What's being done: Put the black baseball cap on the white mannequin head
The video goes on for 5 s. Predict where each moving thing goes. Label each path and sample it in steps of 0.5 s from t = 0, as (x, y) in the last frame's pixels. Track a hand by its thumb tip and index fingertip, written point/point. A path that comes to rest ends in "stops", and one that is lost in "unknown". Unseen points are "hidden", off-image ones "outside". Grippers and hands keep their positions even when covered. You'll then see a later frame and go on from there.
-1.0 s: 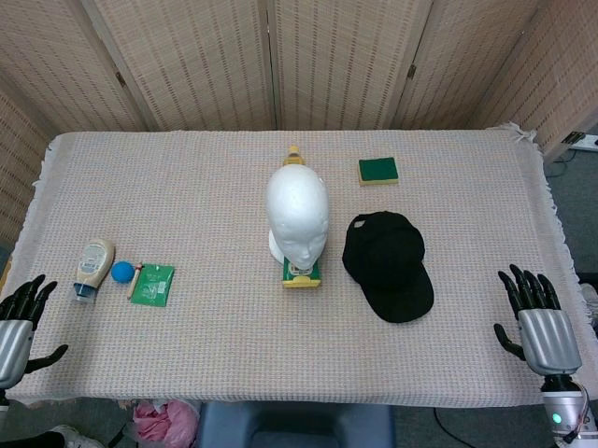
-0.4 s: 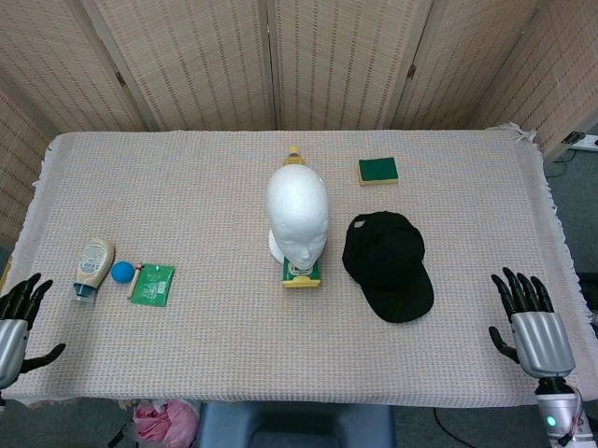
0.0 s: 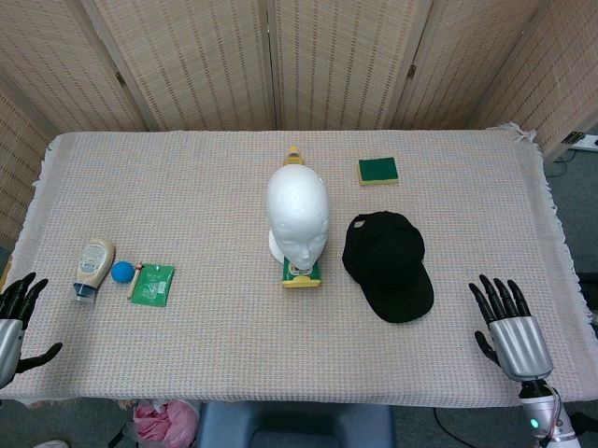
black baseball cap: (388, 265) (388, 265) (388, 265) (388, 265) (388, 265) (387, 265) (385, 263) (403, 235) (413, 203) (400, 169) (342, 149)
left robot hand: (62, 343)/(48, 280) (59, 343)/(42, 279) (53, 346)/(34, 281) (52, 347)/(31, 281) (49, 346)/(28, 280) (46, 346)/(24, 280) stops
right robot hand: (477, 332)/(470, 284) (452, 334)/(437, 304) (434, 331)/(419, 310) (425, 321)/(412, 301) (421, 315)/(409, 296) (419, 309)/(409, 291) (417, 301)/(409, 287) (437, 286)/(434, 263) (449, 255)/(447, 236) (433, 226)/(428, 208) (370, 208)/(364, 189)

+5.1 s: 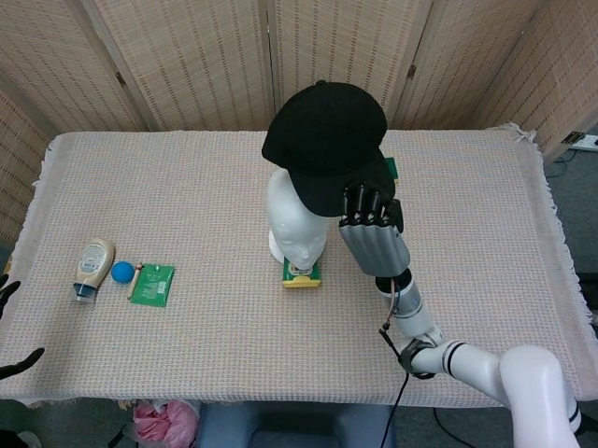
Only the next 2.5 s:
black baseball cap: (328, 146) (297, 177) (303, 203) (307, 217) (306, 223) (306, 223)
right robot hand: (355, 205)/(349, 186) (319, 229)/(310, 212) (325, 254)/(316, 239) (329, 269)/(318, 249) (363, 279)/(341, 241) (417, 282)/(393, 240)

